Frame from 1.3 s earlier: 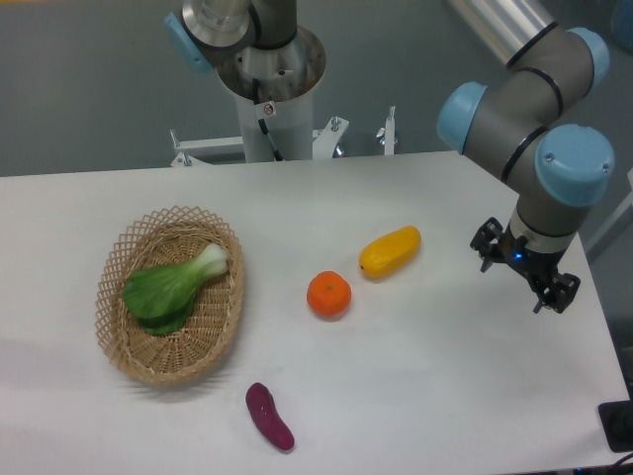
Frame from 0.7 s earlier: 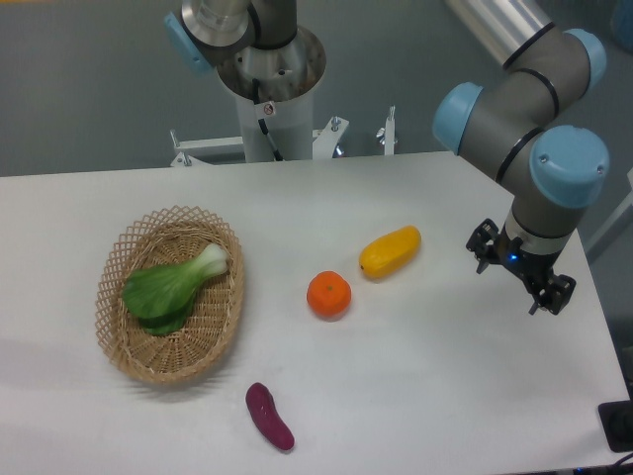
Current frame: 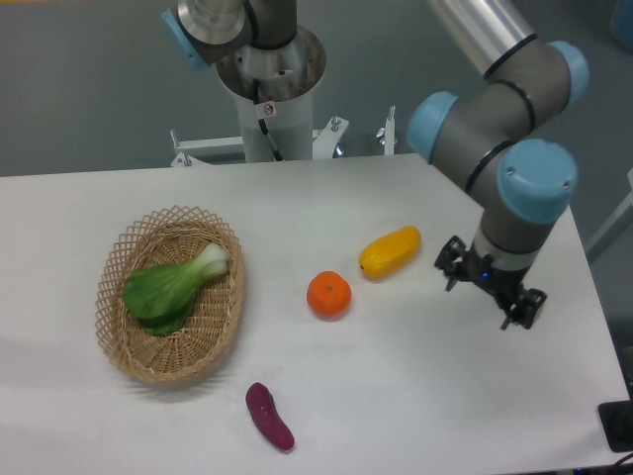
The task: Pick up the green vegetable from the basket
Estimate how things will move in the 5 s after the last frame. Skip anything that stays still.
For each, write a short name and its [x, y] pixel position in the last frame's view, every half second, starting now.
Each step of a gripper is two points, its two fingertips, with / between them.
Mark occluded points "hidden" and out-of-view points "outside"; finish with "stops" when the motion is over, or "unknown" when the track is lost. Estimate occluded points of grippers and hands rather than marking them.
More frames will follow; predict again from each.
green bok choy: [171, 289] [171, 289] [171, 289] [171, 289] [171, 289] [171, 289] [172, 291] [173, 292] [221, 298] [312, 288] [401, 291]
gripper: [504, 322]/[453, 288] [433, 334]/[382, 302] [329, 312]/[289, 274] [244, 306]/[211, 267] [213, 291]/[181, 254] [212, 293]/[179, 259] [196, 280]/[193, 276] [196, 281]/[192, 278] [241, 284]/[236, 281] [333, 276]/[328, 272] [425, 279]/[419, 275]

